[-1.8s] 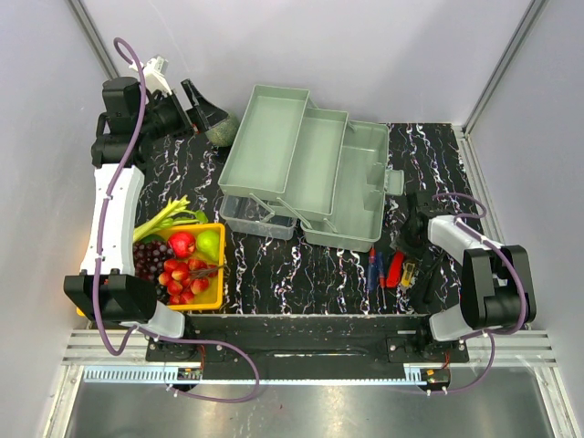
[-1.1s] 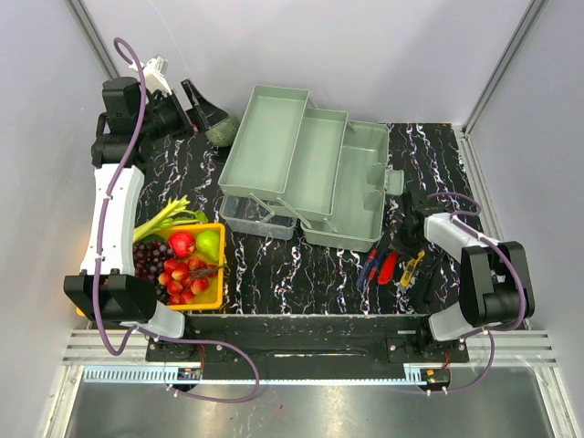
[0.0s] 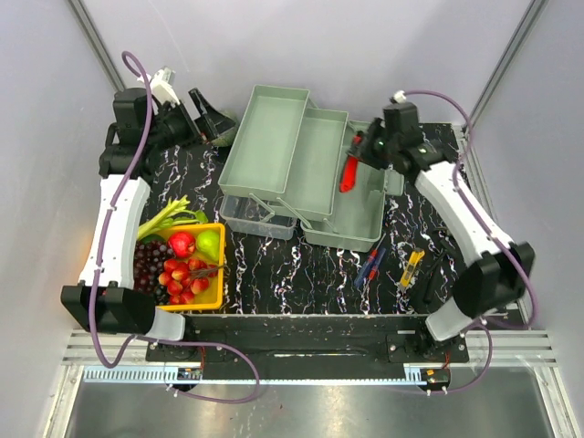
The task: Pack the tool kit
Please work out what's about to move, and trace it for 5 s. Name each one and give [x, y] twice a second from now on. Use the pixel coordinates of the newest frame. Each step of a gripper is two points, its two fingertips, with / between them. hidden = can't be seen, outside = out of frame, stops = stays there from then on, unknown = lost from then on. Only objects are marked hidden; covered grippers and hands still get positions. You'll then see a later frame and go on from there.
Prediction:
red utility knife: [350, 164] [312, 165] [311, 174] stops
yellow utility knife: [412, 269] [412, 269] [412, 269] [412, 269] [412, 269] [411, 269] [410, 269] [407, 266] [411, 257] [423, 200] [336, 161]
left gripper: [235, 123]/[226, 130] [233, 130]/[224, 137] [234, 133]/[225, 139] [241, 137]/[232, 143] [263, 151]/[254, 155] [271, 163]/[262, 166] [265, 161]/[257, 164] stops
right gripper: [349, 151]/[359, 157] [310, 152]/[320, 157] [314, 158]/[326, 164] [341, 162]/[359, 172] [409, 202]/[428, 216] [403, 240]/[421, 256] [404, 244]/[420, 260] [410, 253]/[418, 261] [415, 245]/[422, 252] [425, 189]/[433, 197] [334, 154]/[341, 161]

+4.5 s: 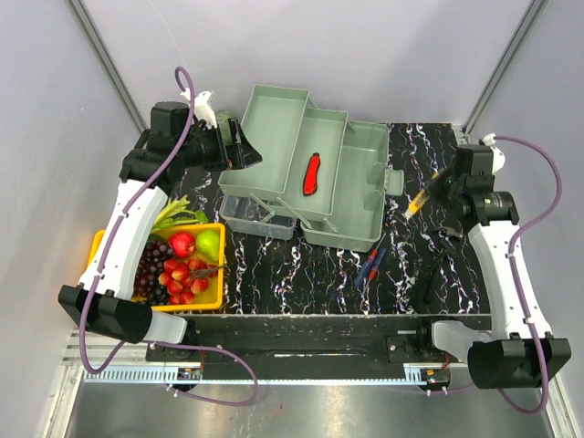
yellow utility knife: [423, 195] [329, 158] [322, 179] stops
blue and red screwdriver: [374, 270] [374, 270] [374, 270] [374, 270] [374, 270] [374, 270] [375, 270] [384, 268] [387, 243] [372, 189] [349, 173]
left gripper: [263, 160]/[255, 163] [262, 158]/[254, 162] [261, 158]/[253, 162] [261, 158]/[253, 162] [265, 161]/[257, 164] [269, 162]/[261, 165] [272, 162]/[264, 165] [272, 161]/[264, 165] [287, 165]/[279, 169] [331, 179]/[321, 182] [353, 190]/[345, 190]
right gripper: [426, 185]/[433, 193] [327, 152]/[334, 158] [318, 169]/[328, 174] [317, 168]/[332, 174] [365, 191]/[381, 200] [375, 225]/[389, 236] [373, 257]/[385, 268] [381, 256]/[390, 263] [386, 233]/[394, 239] [371, 181]/[378, 187] [349, 160]/[359, 170]

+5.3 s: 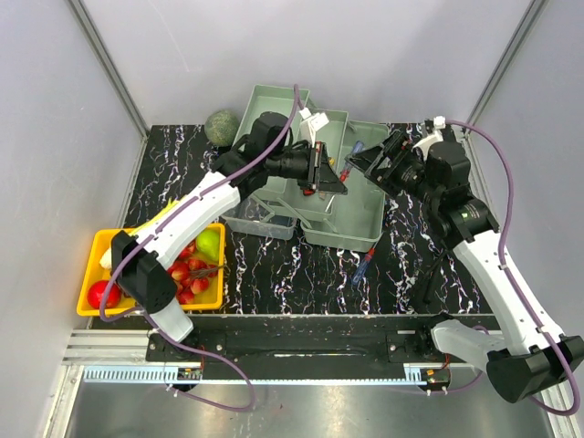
blue and red screwdriver: [344, 175] [266, 149] [257, 153] [249, 157] [249, 157] [249, 157] [249, 157] hidden hidden hidden [249, 157]
blue and red screwdriver: [367, 261] [367, 261] [371, 264] [376, 266] [376, 266] [380, 266] [399, 229] [378, 191] [359, 175] [348, 174] [285, 147]
left gripper: [348, 191]/[344, 192] [271, 162]/[267, 163] [267, 158]/[260, 159] [264, 155]/[254, 156] [268, 145]/[259, 151] [272, 147]/[263, 151] [300, 161]/[291, 164] [336, 183]/[327, 183] [358, 197]/[349, 196] [349, 195]/[344, 194] [291, 164]/[286, 165]
right gripper: [349, 160]/[367, 176] [386, 190]/[401, 207] [382, 215]/[397, 232] [378, 241]/[393, 258] [378, 246]/[391, 258] [383, 251]/[391, 257] [401, 218]/[408, 225] [379, 182]/[385, 189] [358, 164]/[366, 173] [359, 167]/[377, 184] [386, 194]/[403, 210]

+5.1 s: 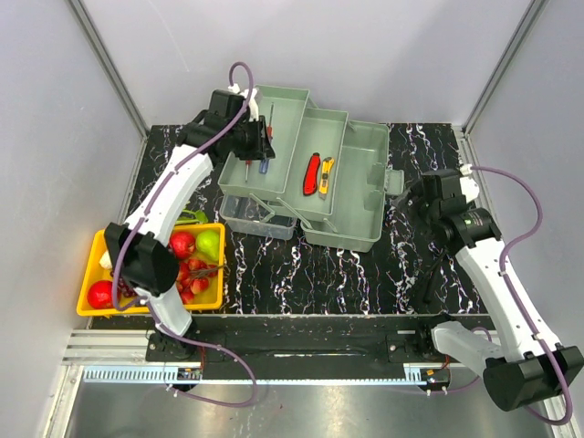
blue and red screwdriver: [267, 140] [263, 149] [257, 152] [252, 153] [248, 152] stops
black mallet: [427, 276] [427, 276] [427, 276] [424, 271] [420, 263] [421, 247] [422, 212] [388, 177] [352, 189] [338, 198] [335, 201]
left gripper: [275, 155]/[269, 157] [271, 158]/[263, 160] [272, 140]/[263, 146] [273, 142]/[264, 149] [274, 159]/[265, 164] stops
right gripper: [394, 202]/[410, 217] [405, 224]/[422, 244] [411, 237]/[430, 258] [414, 246]/[431, 263] [416, 251]/[426, 261] [418, 240]/[426, 247] [419, 209]/[428, 216] [382, 181]/[390, 188] [346, 193]/[356, 197] [335, 196]/[346, 201] [339, 193]/[353, 200]

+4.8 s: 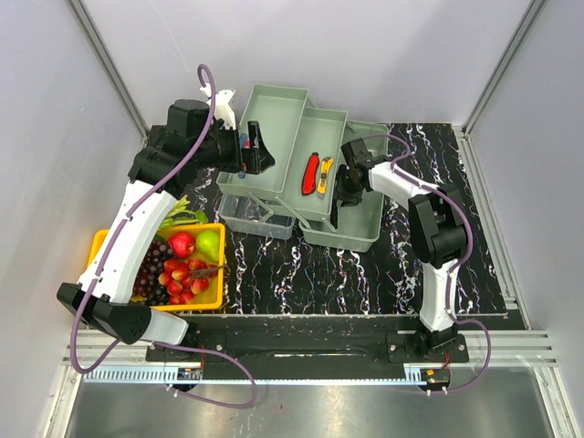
claw hammer with black handle: [433, 261] [433, 261] [433, 261] [433, 261] [429, 257] [420, 252] [413, 246] [417, 225] [403, 194] [362, 184] [351, 190]
right gripper: [334, 196]/[348, 203] [349, 186]/[365, 193] [403, 204]/[420, 218] [417, 228]/[437, 244] [420, 243]/[434, 253] [414, 246]/[423, 253] [409, 239]/[417, 246] [415, 218]/[423, 226] [403, 193]/[410, 200] [356, 190]/[366, 194] [347, 192]/[356, 195]

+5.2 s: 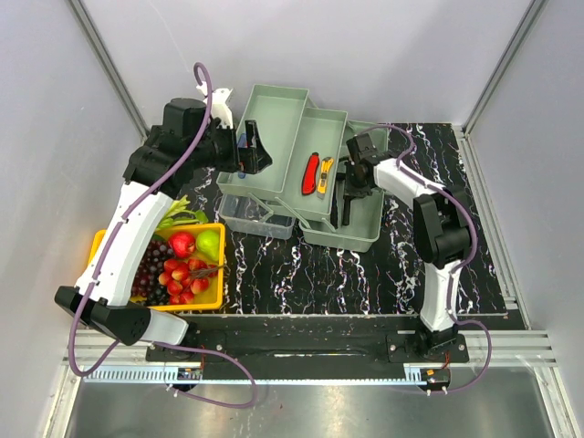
blue and red screwdriver: [238, 154] [238, 154] [238, 154] [238, 154] [238, 154] [238, 154] [238, 154] [238, 154] [238, 155] [240, 156] [254, 152]
blue and red screwdriver: [246, 152] [246, 152] [246, 152] [246, 152] [246, 152] [246, 152] [246, 152] [246, 152] [247, 153] [249, 153] [264, 151]
left gripper: [272, 162]/[263, 167] [268, 162]/[260, 168] [266, 161]/[258, 168] [252, 158]/[244, 164] [206, 146]/[197, 151] [204, 159]/[194, 166] [216, 179]/[205, 184] [220, 183]/[208, 189] [223, 177]/[213, 184] [227, 174]/[217, 182] [233, 171]/[223, 174]
right gripper: [344, 193]/[353, 195] [343, 191]/[353, 194] [343, 190]/[355, 193] [347, 183]/[363, 189] [368, 181]/[383, 190] [382, 204]/[400, 215] [386, 212]/[404, 224] [385, 220]/[405, 233] [386, 230]/[406, 249] [384, 234]/[405, 255] [384, 232]/[405, 255]

